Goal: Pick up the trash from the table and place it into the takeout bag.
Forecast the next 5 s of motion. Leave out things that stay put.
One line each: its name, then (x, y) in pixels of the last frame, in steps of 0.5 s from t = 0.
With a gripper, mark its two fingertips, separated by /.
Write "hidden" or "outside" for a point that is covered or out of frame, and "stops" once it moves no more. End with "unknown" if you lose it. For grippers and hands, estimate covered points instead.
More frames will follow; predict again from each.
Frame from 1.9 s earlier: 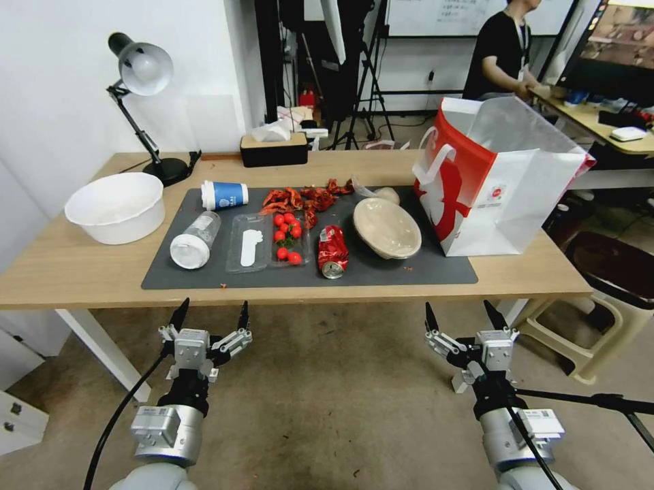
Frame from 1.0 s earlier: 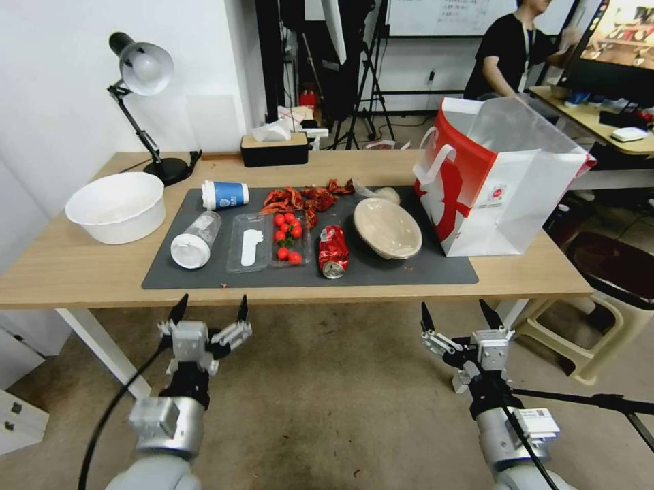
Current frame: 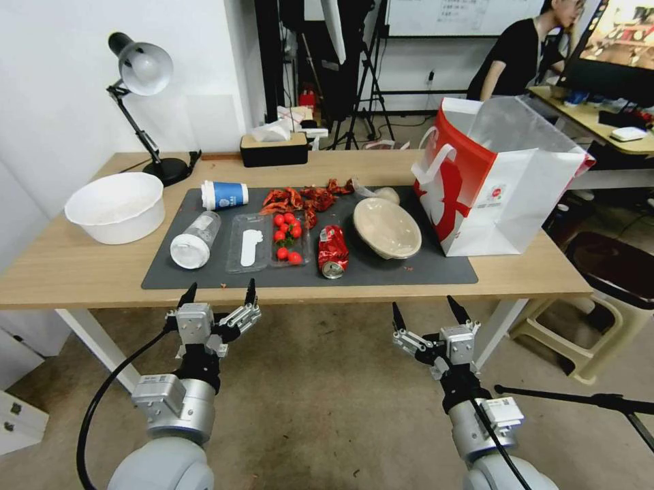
beige paper bowl: (387, 229) (387, 229) (387, 229) (387, 229) (387, 228) (386, 222) (442, 124) (510, 98) hidden hidden hidden
robot's right gripper: (446, 297)/(393, 305) (451, 277)/(414, 264) (439, 266)/(422, 237) (412, 258)/(398, 228) (404, 253)/(397, 237) (409, 236)/(409, 236) (469, 148)/(469, 148) (538, 116)/(535, 116) (546, 118)/(513, 116) (514, 151)/(463, 153) (481, 258)/(431, 264)

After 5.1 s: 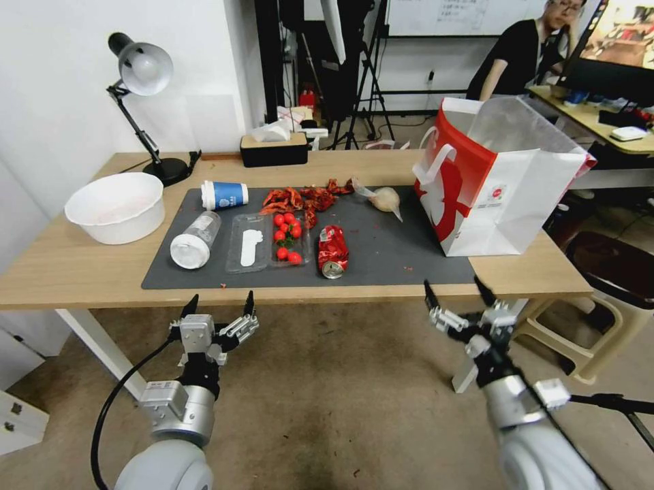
crushed red soda can: (333, 251) (333, 251) (333, 251) (333, 251) (333, 251) (336, 250) (339, 249) (440, 148) (505, 114) hidden hidden
robot's right gripper: (473, 281)/(425, 286) (460, 300)/(414, 304) (414, 264)/(370, 269) (372, 251)/(328, 254) (359, 258)/(316, 261) (350, 260)/(315, 262) (349, 257)/(328, 259) (426, 180)/(400, 183) (535, 113)/(507, 107) (523, 137)/(489, 123) (537, 106)/(485, 95)

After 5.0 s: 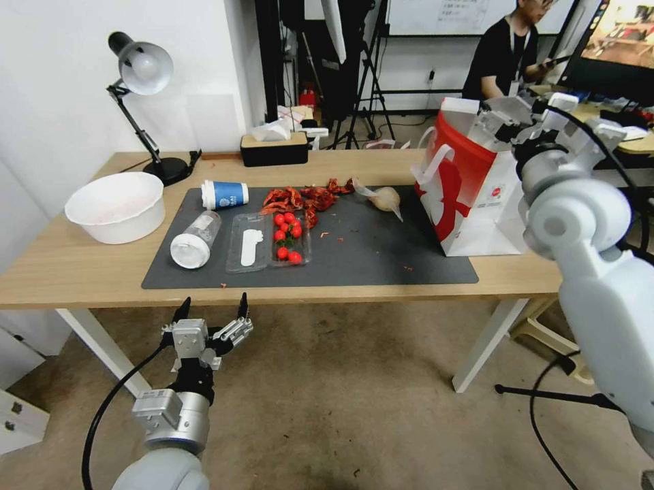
robot's left gripper: (192, 299)/(246, 295) (195, 300)/(249, 295) (198, 303)/(250, 299) (201, 305)/(252, 301) (201, 305)/(252, 301) (201, 305)/(252, 300) (200, 306)/(251, 301) (200, 307)/(251, 302) (201, 307)/(252, 302) (201, 308)/(252, 304) (202, 312)/(252, 307)
robot's right gripper: (536, 112)/(485, 99) (503, 161)/(447, 170) (494, 255)/(442, 264) (479, 295)/(430, 302) (470, 297)/(423, 303) (433, 244)/(388, 251) (398, 207)/(357, 216) (412, 182)/(371, 185) (412, 187)/(373, 189) (402, 192)/(366, 193) (390, 198)/(371, 198)

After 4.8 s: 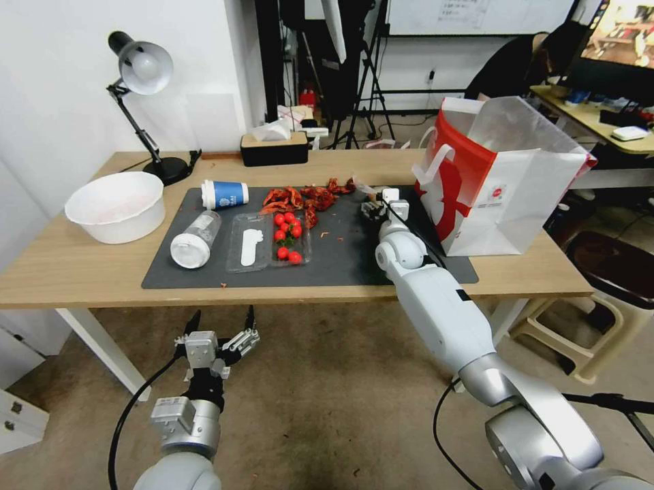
small plastic bag with beige food: (382, 199) (381, 194) (383, 185) (418, 131) (447, 88) hidden hidden hidden hidden hidden hidden
robot's right gripper: (394, 195)/(367, 195) (387, 198)/(380, 198) (386, 188)/(385, 188) (386, 166)/(384, 166) (445, 102)/(443, 102) (509, 94)/(504, 93) (524, 120)/(492, 110) (534, 118)/(484, 106) (489, 112)/(436, 121) (473, 198)/(424, 211) (461, 271)/(415, 279)

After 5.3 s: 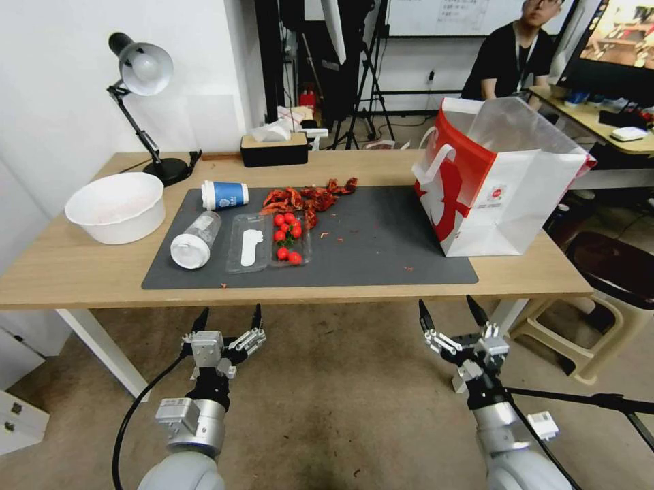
clear plastic cup with white lid: (196, 240) (196, 240) (196, 240) (196, 240) (196, 240) (197, 233) (198, 222) (224, 175) (281, 131) (353, 89) (446, 65)
robot's left gripper: (210, 310)/(259, 306) (210, 310)/(259, 306) (176, 263)/(225, 257) (164, 227)/(211, 225) (170, 237)/(213, 235) (173, 250)/(213, 246) (179, 239)/(207, 235) (210, 181)/(232, 189) (256, 136)/(272, 150) (340, 98)/(357, 114) (406, 70)/(425, 85)
robot's right gripper: (464, 289)/(418, 296) (468, 309)/(423, 314) (465, 305)/(419, 311) (460, 307)/(415, 314) (457, 306)/(412, 313) (456, 307)/(410, 315) (454, 306)/(409, 313) (444, 300)/(399, 310) (445, 306)/(399, 316) (448, 309)/(400, 320) (444, 318)/(397, 328)

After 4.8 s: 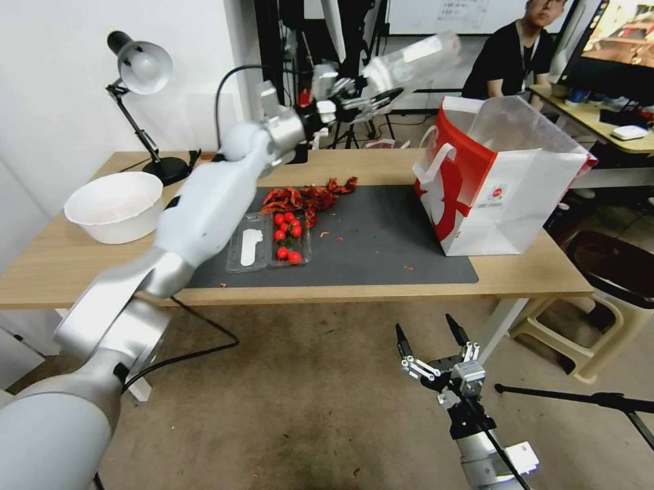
clear plastic cup with white lid: (411, 64) (498, 66) (463, 89) (458, 102) (467, 106) hidden hidden hidden hidden hidden hidden
robot's left gripper: (380, 75)/(398, 90) (460, 68)/(481, 87) (440, 78)/(455, 104) (436, 86)/(445, 116) (445, 91)/(452, 122) (449, 76)/(459, 121) (470, 68)/(485, 113) (390, 88)/(427, 113) (318, 101)/(359, 118) (243, 159)/(287, 167) (190, 205)/(237, 208)
robot's right gripper: (445, 315)/(398, 326) (441, 318)/(393, 328) (443, 317)/(395, 328) (443, 315)/(396, 326) (442, 317)/(395, 328) (439, 318)/(392, 329) (437, 318)/(391, 330) (437, 323)/(391, 334) (437, 327)/(391, 337) (433, 328)/(387, 340) (429, 329)/(383, 341)

